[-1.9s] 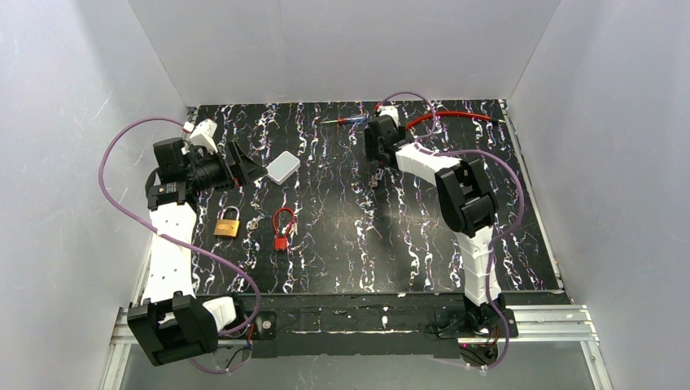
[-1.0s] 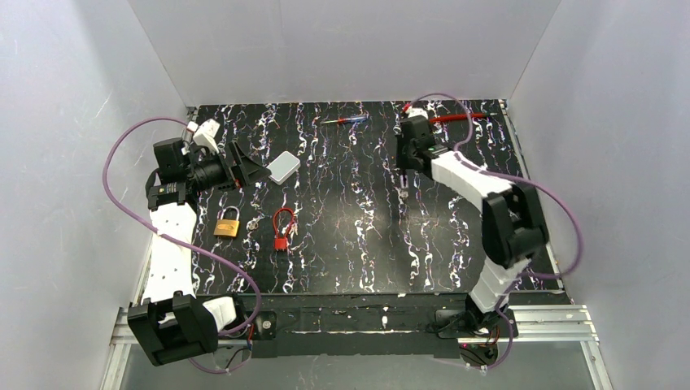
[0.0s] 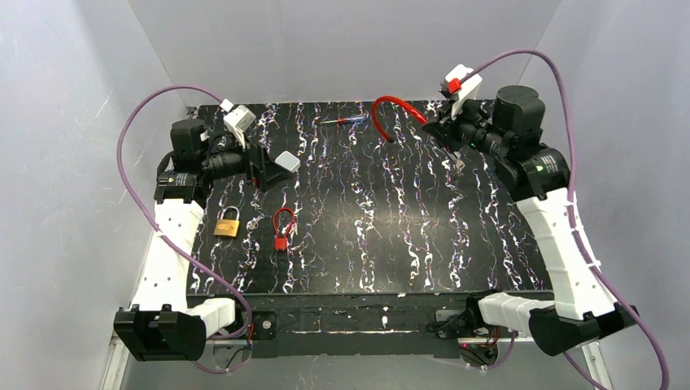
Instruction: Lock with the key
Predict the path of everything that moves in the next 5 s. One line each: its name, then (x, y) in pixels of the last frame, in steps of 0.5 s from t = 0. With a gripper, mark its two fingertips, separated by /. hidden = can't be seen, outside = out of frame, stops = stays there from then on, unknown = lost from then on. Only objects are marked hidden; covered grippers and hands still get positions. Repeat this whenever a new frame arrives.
red cable lock: (410, 121) (402, 130) (381, 150) (359, 171) (341, 172) (339, 191) (340, 196) (341, 200) (344, 205) (337, 204) (331, 196)
small metal keys: (459, 165) (457, 172) (454, 196) (444, 191) (403, 150) (392, 163) (395, 161) (402, 168) hidden hidden (400, 223)
left gripper: (293, 175)/(270, 190) (313, 187)/(286, 203) (332, 137)/(340, 175) (343, 166)/(343, 171) (342, 172)/(342, 176) (347, 181)/(347, 184) (349, 184)/(349, 188) (353, 190)/(353, 194) (353, 199)/(352, 202) (337, 193)/(337, 198) (330, 184)/(330, 190)
right gripper: (422, 128)/(425, 125) (415, 139)/(418, 135) (407, 158)/(409, 153) (403, 168)/(413, 151) (414, 164)/(439, 150) (413, 178)/(436, 190) (405, 186)/(428, 206) (404, 187)/(414, 167) (403, 179)/(409, 165) (398, 216)/(401, 205) (395, 239)/(400, 213)

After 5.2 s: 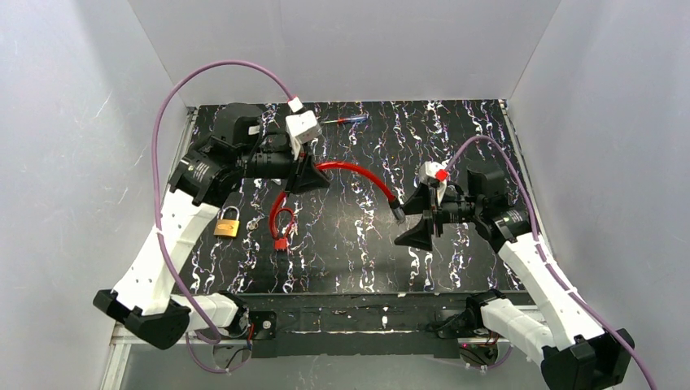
red cable lock: (329, 192) (317, 193) (327, 189) (332, 189) (332, 187) (328, 187) (324, 186) (330, 185) (332, 183) (336, 174) (341, 160)
small metal keys: (400, 223) (373, 186) (388, 176) (390, 172) hidden hidden (387, 179) (393, 178) (397, 175) (395, 172) (396, 168)
left gripper: (329, 181)/(329, 186) (332, 180)/(332, 183) (338, 168)/(338, 171) (347, 164)/(347, 168) (347, 166)/(347, 169) (343, 170)/(343, 173) (338, 174)/(338, 177) (343, 171)/(343, 174) (347, 169)/(347, 172) (346, 170)/(346, 173) (331, 194)/(314, 201)
right gripper: (395, 242)/(401, 208) (402, 191)/(422, 163) (396, 181)/(418, 155) (383, 176)/(402, 150) (381, 179)/(392, 163) (381, 183)/(389, 170) (384, 179)/(403, 151) (384, 173)/(400, 147) (383, 160)/(392, 145) (380, 150)/(386, 144) (382, 140)/(386, 136)

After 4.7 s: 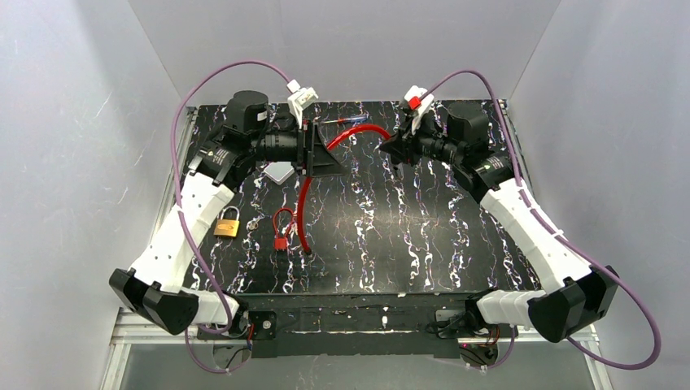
red cable lock: (337, 170) (342, 155) (345, 145) (346, 137) (351, 134) (368, 131) (381, 128) (388, 126) (390, 125) (393, 128) (397, 134)
small metal keys: (395, 171) (396, 166) (397, 162) (396, 158) (389, 167) (375, 180) (375, 184) (375, 185) (376, 185) (378, 185) (382, 183)
left gripper: (345, 170)/(345, 173) (324, 205)/(299, 214) (315, 221)/(285, 233) (318, 205)/(309, 213) (328, 193)/(327, 201) (356, 176)/(356, 184) (373, 166)/(373, 173) (381, 162)/(381, 168) (383, 162)/(383, 169) (384, 165)/(385, 172) (385, 170)/(387, 177)
right gripper: (379, 148)/(384, 142) (383, 136)/(387, 132) (385, 130)/(388, 126) (385, 124)/(388, 120) (381, 126)/(385, 122) (374, 137)/(377, 132) (378, 139)/(382, 135) (382, 140)/(385, 136) stops

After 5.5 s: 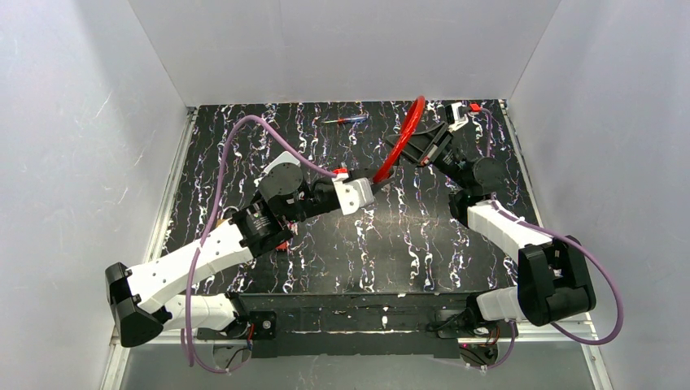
red cable lock: (401, 139) (396, 133) (403, 128) (407, 124) (403, 119) (404, 115) (407, 112) (400, 112) (397, 112) (417, 111) (433, 114)
small metal keys: (386, 182) (386, 183) (383, 184) (381, 186) (380, 184) hidden hidden (385, 179) (386, 180) (383, 198) (376, 215)
left gripper: (386, 175)/(388, 181) (384, 170)/(386, 177) (383, 178)/(371, 195) (378, 188)/(353, 212) (383, 199)/(364, 221) (396, 188)/(383, 206) (387, 173)/(380, 185) (386, 181)/(384, 186) (387, 183)/(386, 187) (385, 197)/(383, 201) (379, 210)/(377, 214)
right gripper: (386, 141)/(389, 137) (389, 143)/(392, 139) (386, 143)/(389, 139) (385, 143)/(388, 139) (389, 141)/(392, 137) (392, 139)/(395, 134) (392, 137)/(396, 133) (389, 138)/(392, 133) (389, 139)/(392, 135) (396, 134)/(399, 129) (400, 132)/(403, 128)

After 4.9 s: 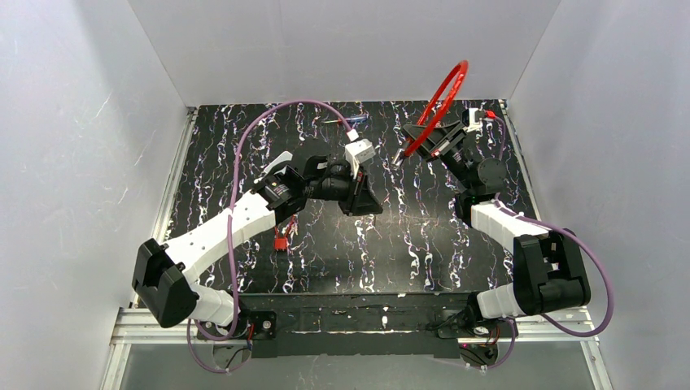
red cable lock: (434, 111) (419, 123) (402, 133) (390, 138) (387, 139) (384, 140) (378, 142) (376, 145) (367, 153) (350, 185) (338, 235)
small metal keys: (379, 213) (361, 220) (354, 233) (361, 240) (376, 241) stops
left gripper: (383, 209)/(381, 213) (363, 214)/(361, 218) (355, 226)/(352, 229) (362, 234)/(359, 236) (379, 233)/(365, 235) (378, 227)/(353, 228) (364, 205)/(354, 209) (361, 173)/(356, 178) (355, 159)/(353, 164) (343, 188)/(341, 192) (330, 230)/(329, 235)
right gripper: (401, 129)/(404, 125) (396, 144)/(399, 139) (392, 155)/(395, 150) (390, 161)/(393, 156) (389, 161)/(392, 156) (390, 161)/(393, 157) (390, 163)/(394, 159) (390, 169)/(393, 165) (390, 173)/(397, 168) (391, 175)/(403, 169) (391, 177)/(403, 171)

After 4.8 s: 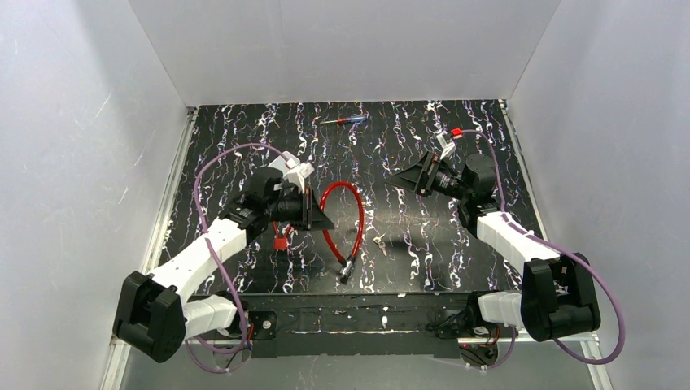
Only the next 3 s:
left gripper: (334, 225)/(332, 229) (328, 227)/(327, 232) (326, 220)/(325, 224) (325, 216)/(322, 219) (326, 214)/(317, 216) (294, 207)/(282, 210) (263, 200)/(246, 203)
right gripper: (391, 177)/(403, 171) (391, 175)/(404, 170) (391, 172)/(406, 167) (392, 172)/(408, 167) (393, 175)/(409, 169) (411, 186)/(425, 179) (430, 196)/(441, 189)

